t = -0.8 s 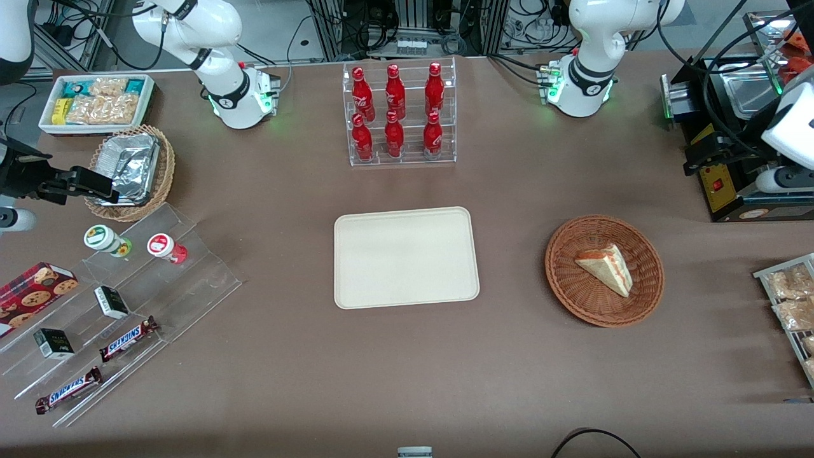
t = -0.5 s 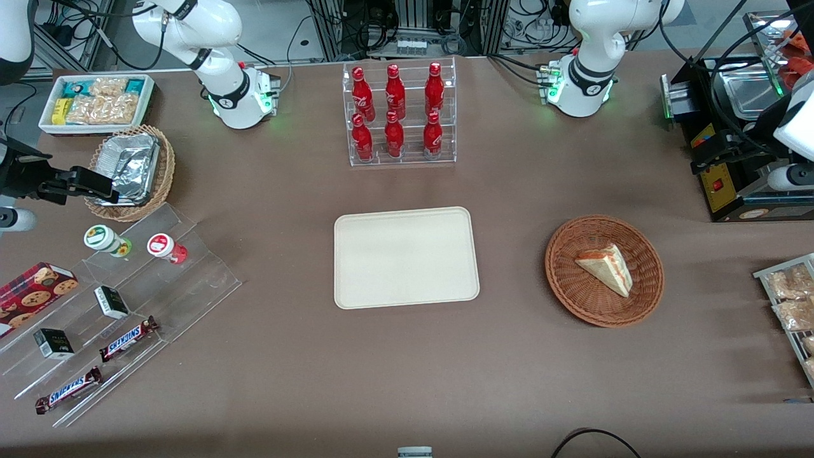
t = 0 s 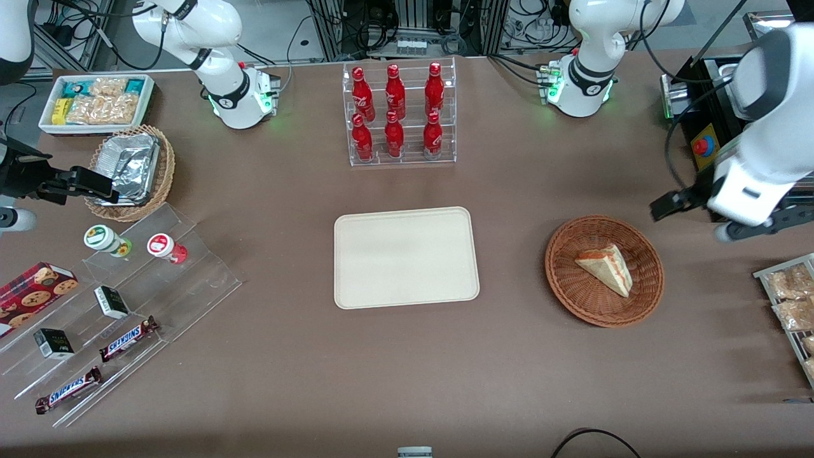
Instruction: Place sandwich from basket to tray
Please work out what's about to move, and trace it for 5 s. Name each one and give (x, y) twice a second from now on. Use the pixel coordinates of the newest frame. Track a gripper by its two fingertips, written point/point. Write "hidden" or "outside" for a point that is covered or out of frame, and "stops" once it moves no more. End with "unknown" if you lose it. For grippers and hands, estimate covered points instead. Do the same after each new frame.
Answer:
triangular sandwich: (608, 268) (608, 268) (608, 268) (608, 268) (608, 268) (608, 268) (609, 269) (608, 261) (541, 252) (469, 243) (417, 242)
gripper: (657, 215)/(701, 204) (633, 250)/(662, 228) (601, 268)/(623, 244) (595, 266)/(617, 243) (596, 265)/(618, 242) (595, 272)/(616, 249) (599, 267)/(609, 256) (611, 254)/(617, 248) (561, 229)/(567, 225) (456, 218)/(463, 217) (407, 221)/(413, 221)

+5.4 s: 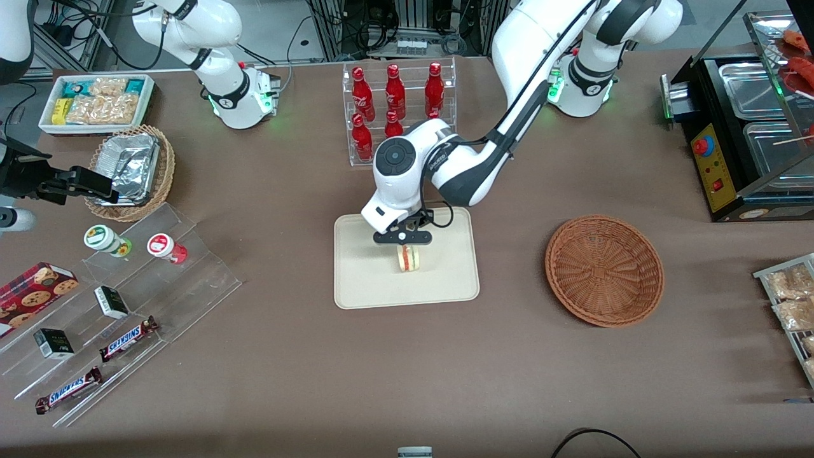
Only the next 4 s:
gripper: (404, 229)/(410, 229) (399, 231)/(405, 231) (389, 233)/(411, 234) (412, 227)/(451, 223) (483, 214)/(527, 207) (561, 201)/(610, 195) (624, 200)/(674, 200) (658, 196)/(709, 200) (668, 186)/(721, 190)

